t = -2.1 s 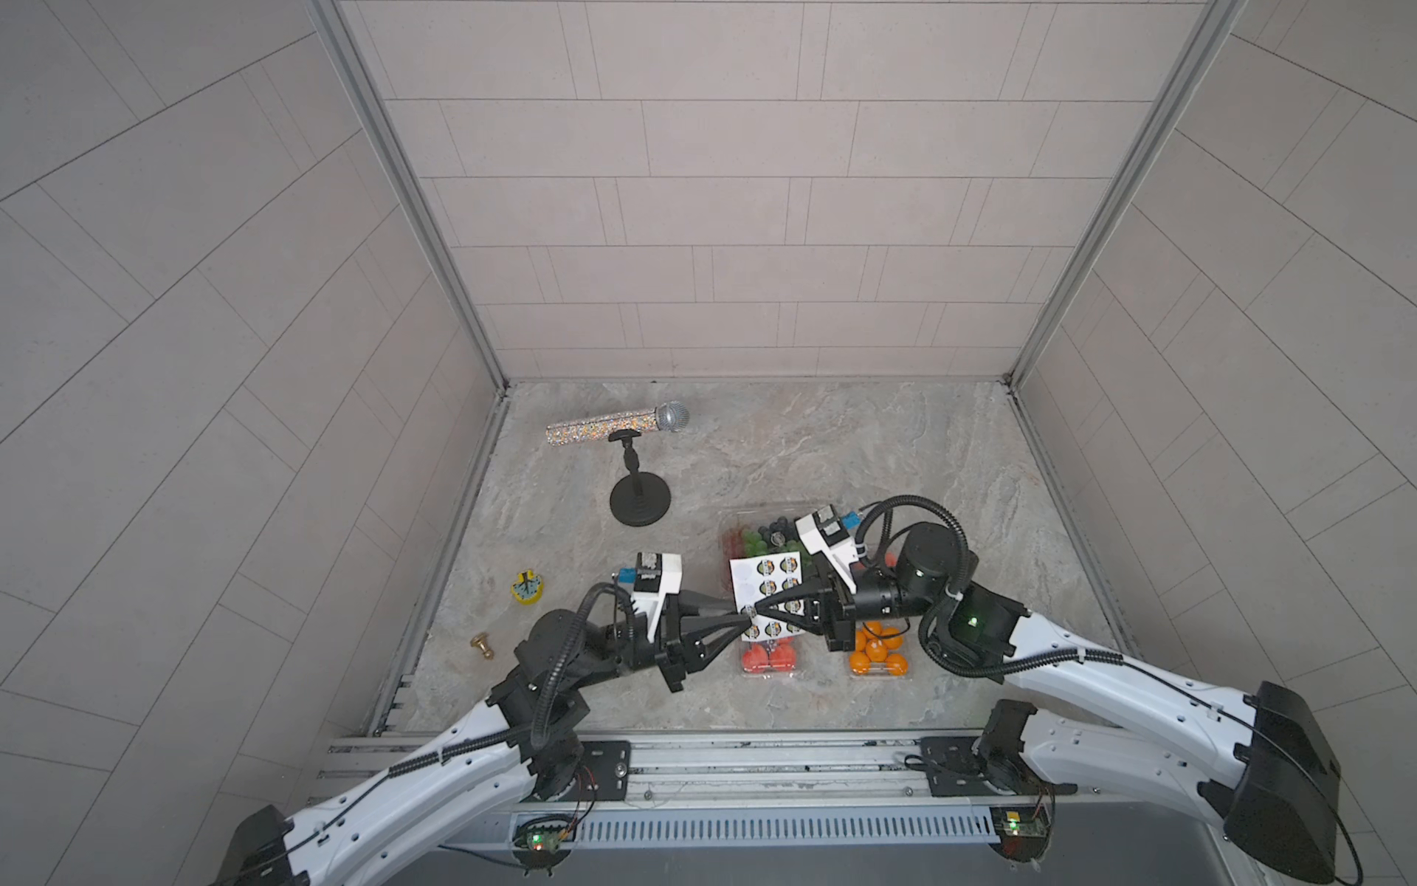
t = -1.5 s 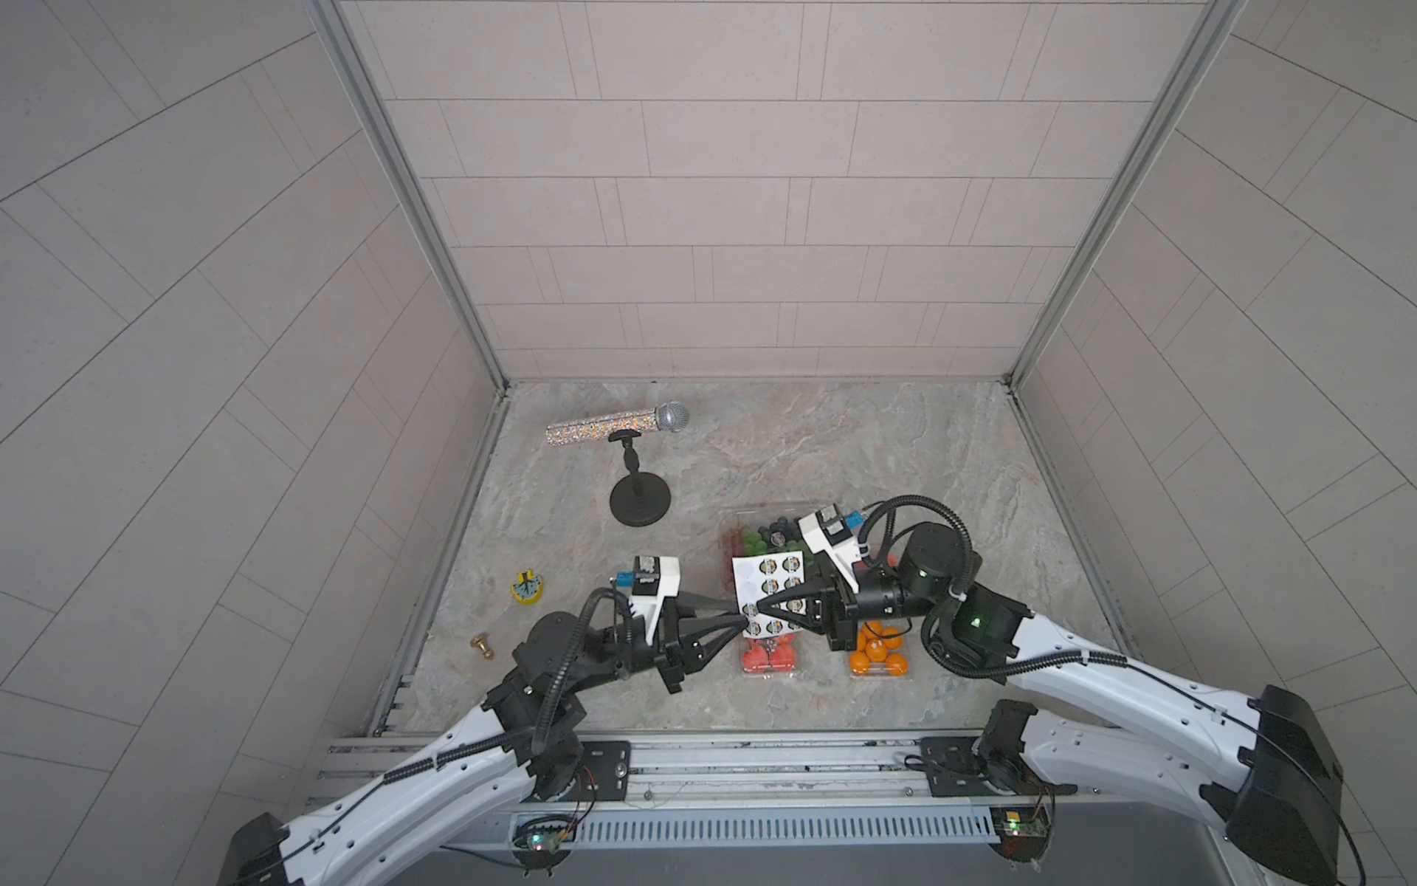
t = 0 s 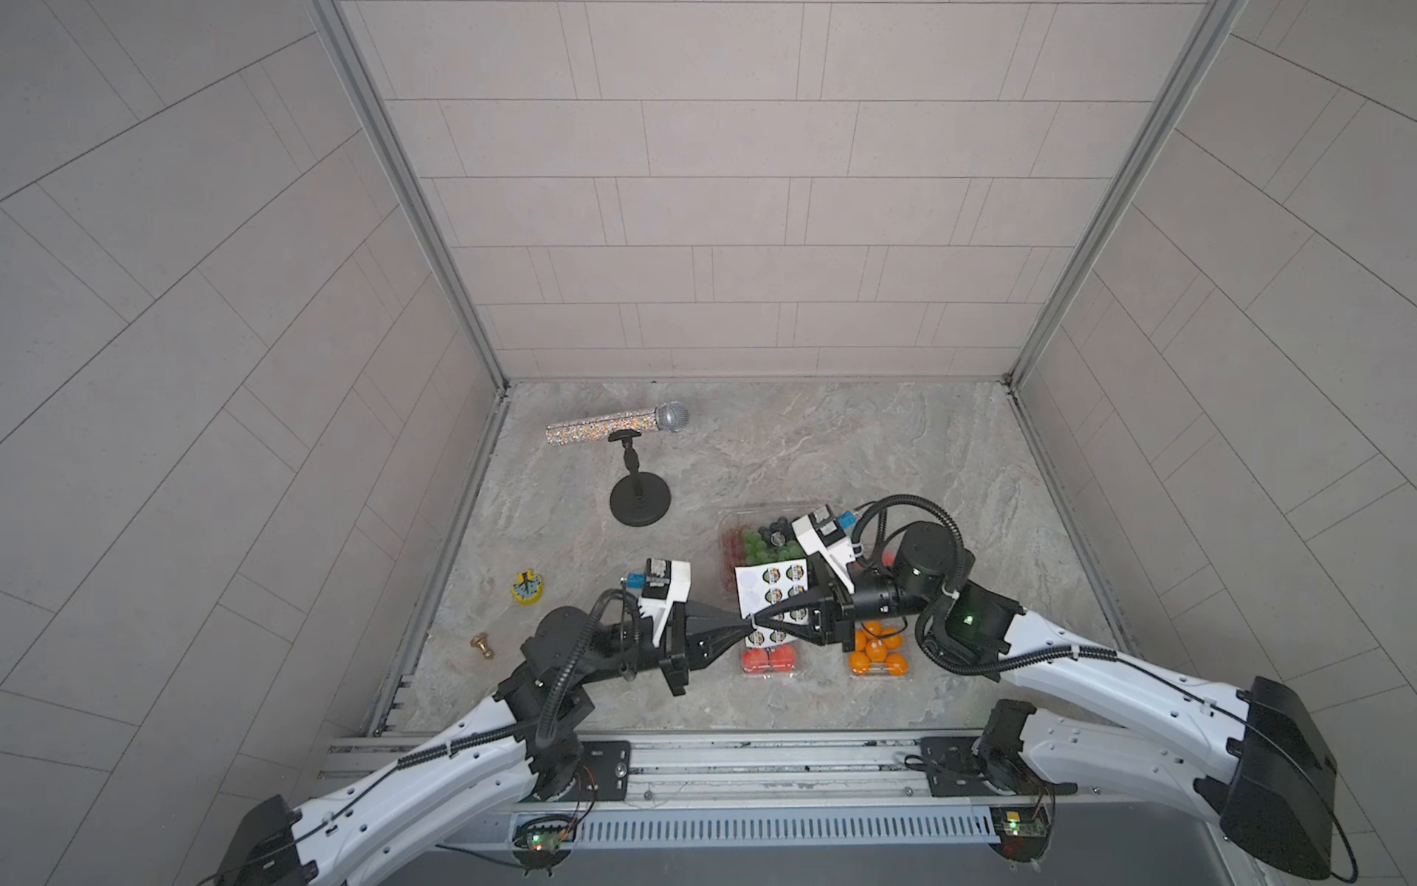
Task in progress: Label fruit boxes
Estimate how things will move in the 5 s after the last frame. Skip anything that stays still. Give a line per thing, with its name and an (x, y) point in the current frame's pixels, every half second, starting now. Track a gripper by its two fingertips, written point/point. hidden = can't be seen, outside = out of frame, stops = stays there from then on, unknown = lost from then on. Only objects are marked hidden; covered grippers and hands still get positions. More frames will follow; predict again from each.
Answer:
white sticker sheet with round labels: (773, 602) (766, 600) (766, 595) (768, 595) (771, 597) (772, 597) (770, 596) (769, 594) (765, 591) (762, 587) (753, 568)

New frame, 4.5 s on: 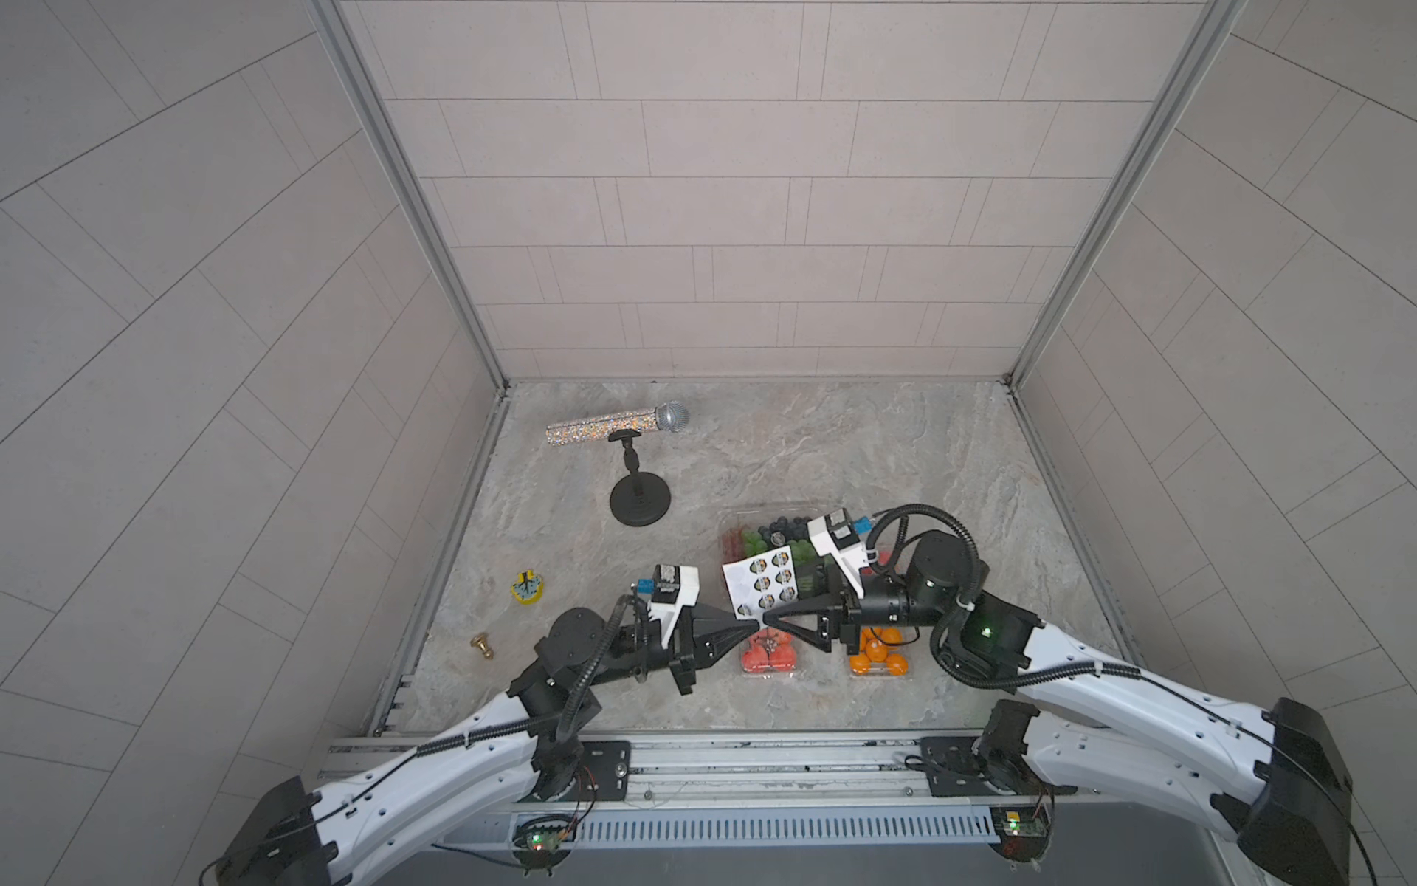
white sticker sheet with round labels: (762, 587) (753, 568) (744, 549) (746, 549) (742, 545) (722, 537) (703, 530) (686, 539) (675, 573) (665, 596) (663, 601)
left gripper: (757, 622)/(759, 627) (749, 606)/(752, 610) (742, 589)/(744, 594) (742, 589)/(744, 594) (742, 589)/(744, 594) (725, 579)/(728, 583) (708, 569)/(712, 571) (690, 575)/(695, 577) (673, 604)/(677, 607) (660, 625)/(665, 627) (658, 626)/(663, 628)
right gripper: (764, 611)/(762, 618) (758, 588)/(751, 606) (753, 565)/(740, 594) (744, 567)/(735, 589) (735, 576)/(733, 585) (748, 583)/(747, 591) (761, 590)/(760, 597) (768, 602)/(767, 609) (767, 625)/(765, 631) stops

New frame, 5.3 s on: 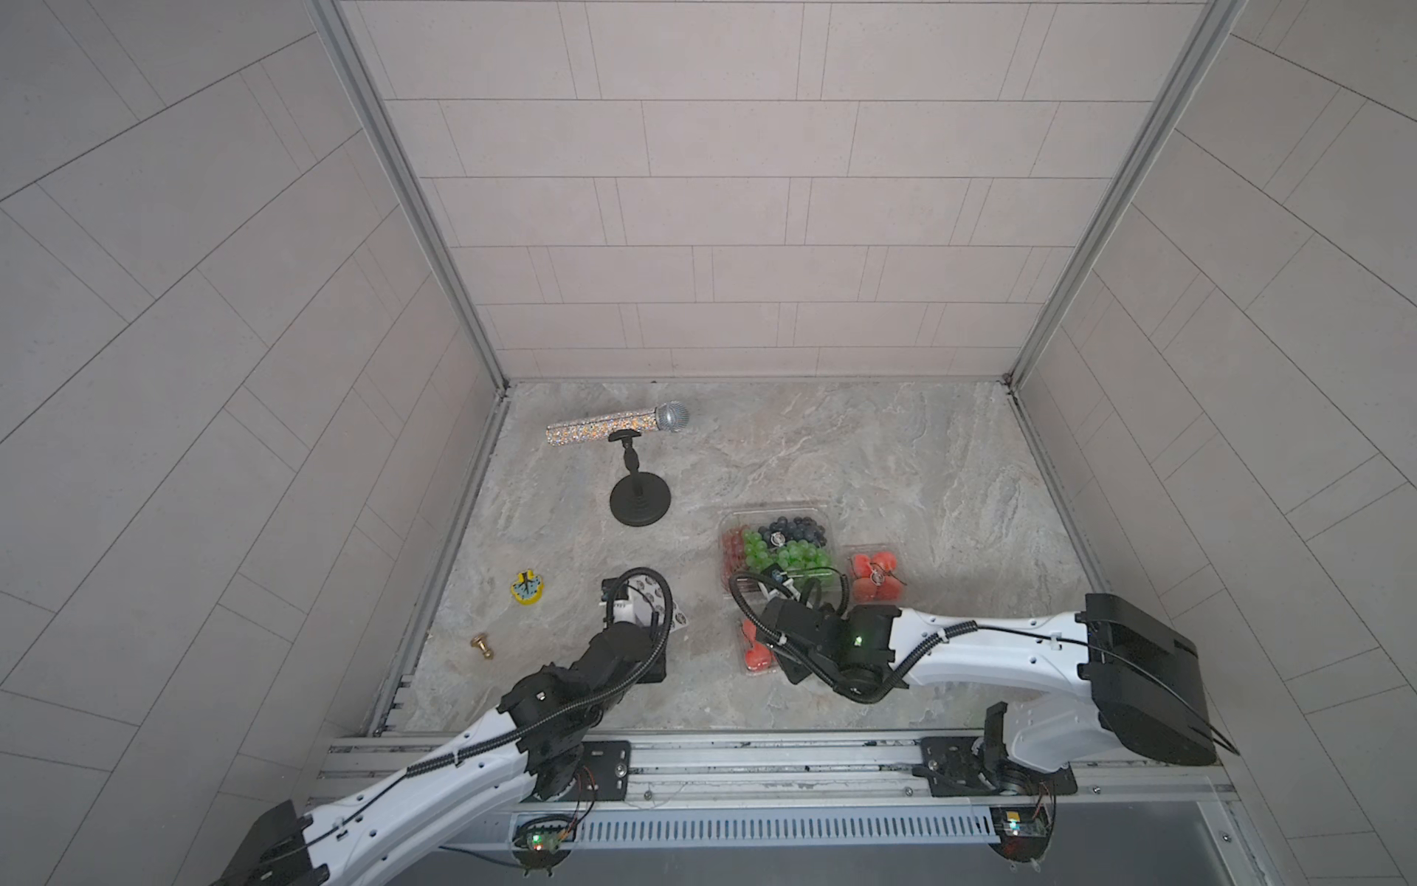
white sticker sheet with round labels: (655, 605) (660, 600) (658, 599) (661, 598) (662, 598) (668, 596) (669, 596) (667, 596) (676, 593) (687, 589) (689, 587)
left gripper: (651, 627)/(658, 629) (644, 620)/(675, 625) (651, 606)/(686, 623) (678, 593)/(713, 616) (682, 579)/(717, 604) (698, 574)/(731, 595) (698, 582)/(731, 603) (671, 591)/(706, 612) (679, 584)/(713, 605) (697, 575)/(731, 597) (697, 580)/(731, 605)
right gripper: (757, 629)/(755, 636) (755, 629)/(753, 636) (765, 601)/(763, 611) (783, 595)/(781, 603) stops

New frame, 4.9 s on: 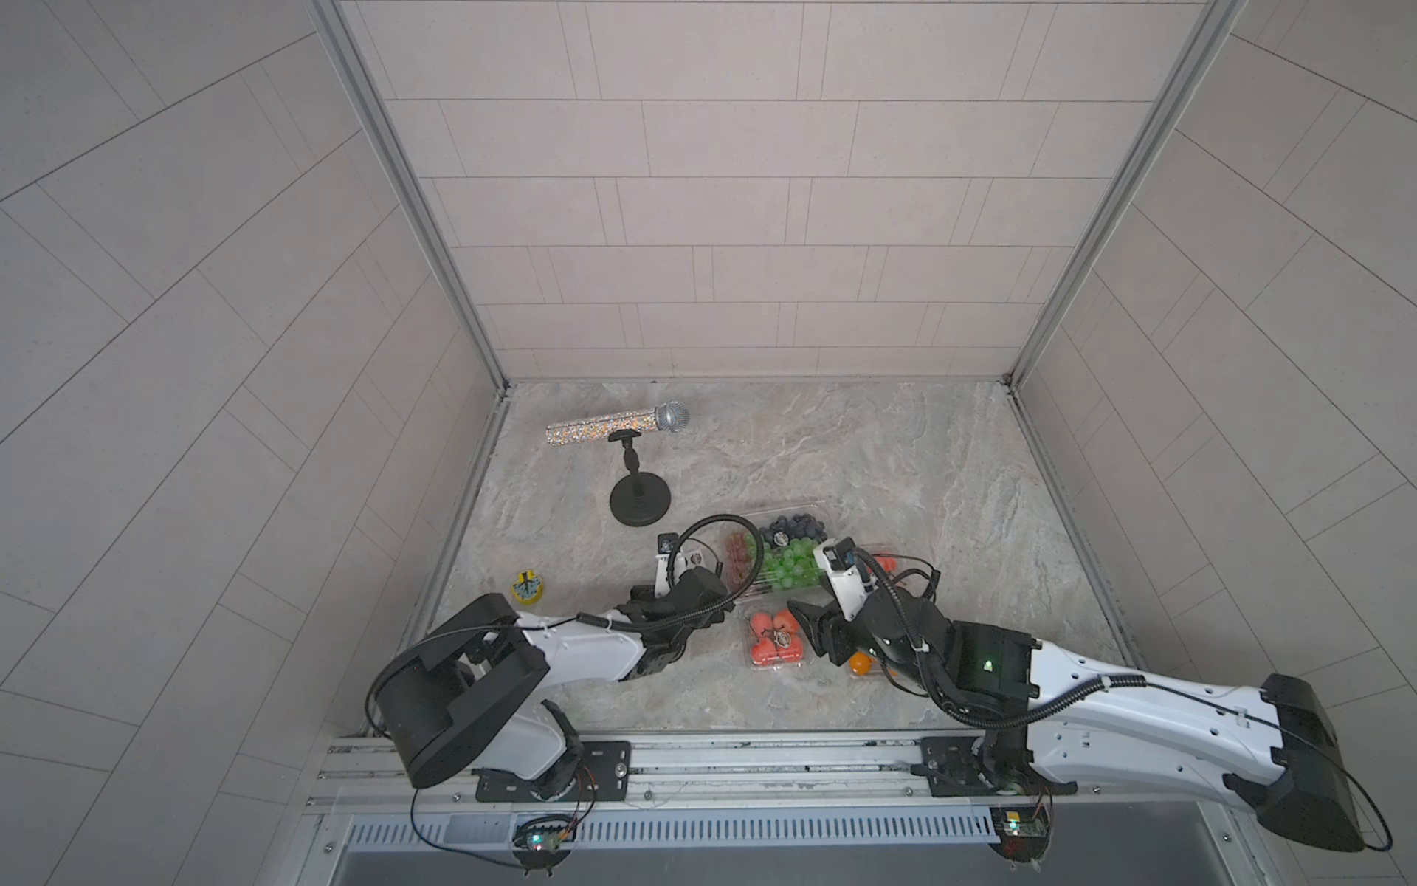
white sticker sheet with round labels: (689, 587) (689, 587) (688, 583) (688, 568) (687, 554) (693, 545) (693, 545) (719, 539) (773, 541) (778, 562) (778, 560)
left gripper: (697, 580)/(731, 605) (711, 588)/(734, 607) (719, 590)/(734, 604) (708, 575)/(720, 584) (698, 561)/(706, 565) (696, 553)/(707, 557) (684, 550)/(712, 560) (687, 553)/(723, 573) (721, 570)/(745, 598) (737, 578)/(753, 605) (739, 585)/(754, 605)
right gripper: (788, 600)/(786, 605) (788, 600)/(786, 605) (785, 594)/(781, 600) (774, 568)/(761, 583) (763, 543)/(742, 566) (740, 528)/(715, 552) (717, 531)/(706, 545) (728, 527)/(728, 534) (788, 526)/(788, 533) (796, 545)/(796, 552) (797, 545)/(797, 552)

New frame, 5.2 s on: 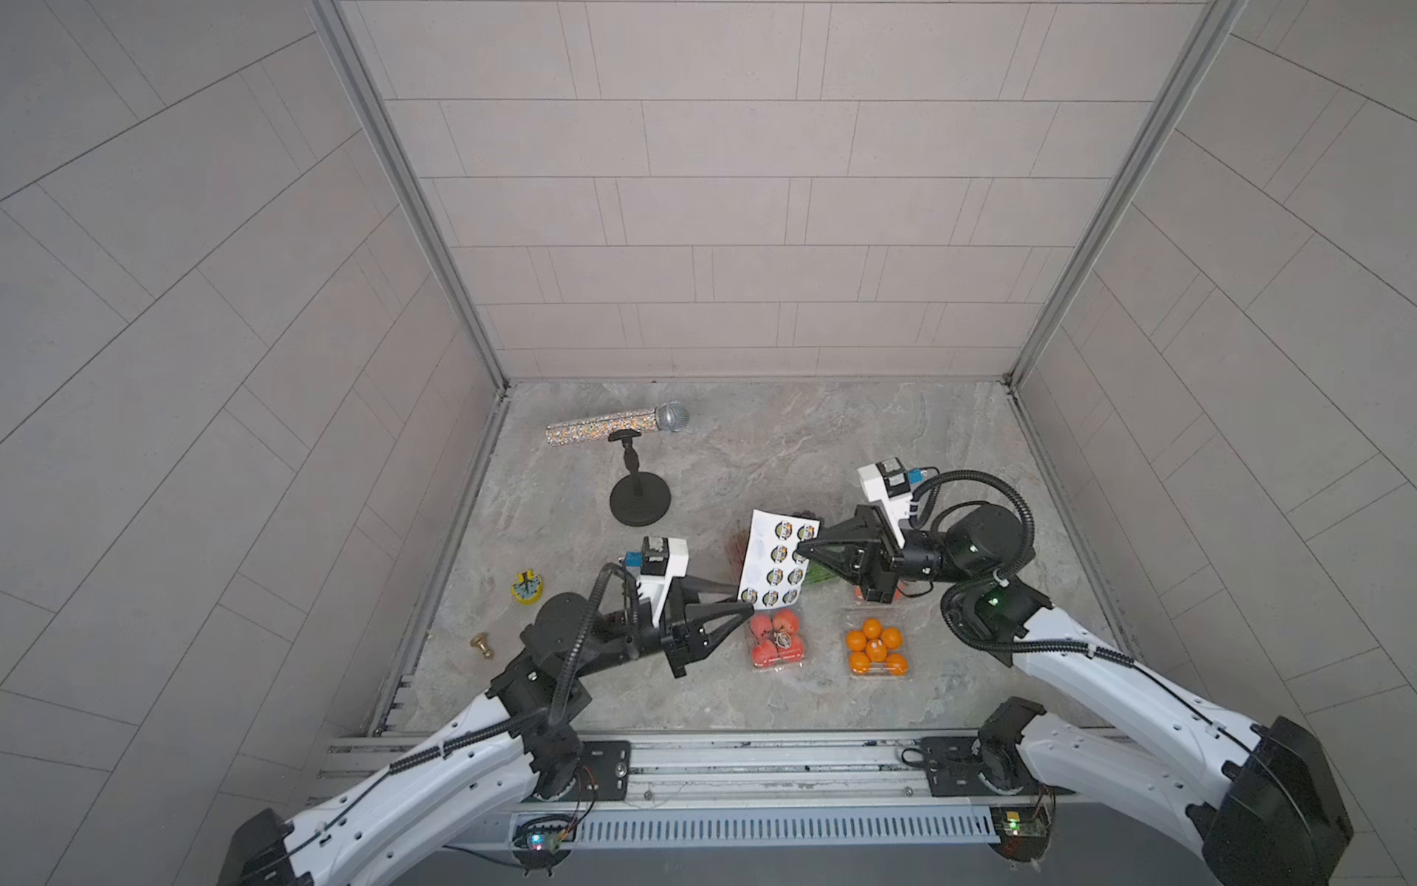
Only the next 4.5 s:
right gripper: (797, 545)/(797, 552) (795, 545)/(795, 552) (784, 576)/(781, 588) (767, 589)/(767, 596) stops

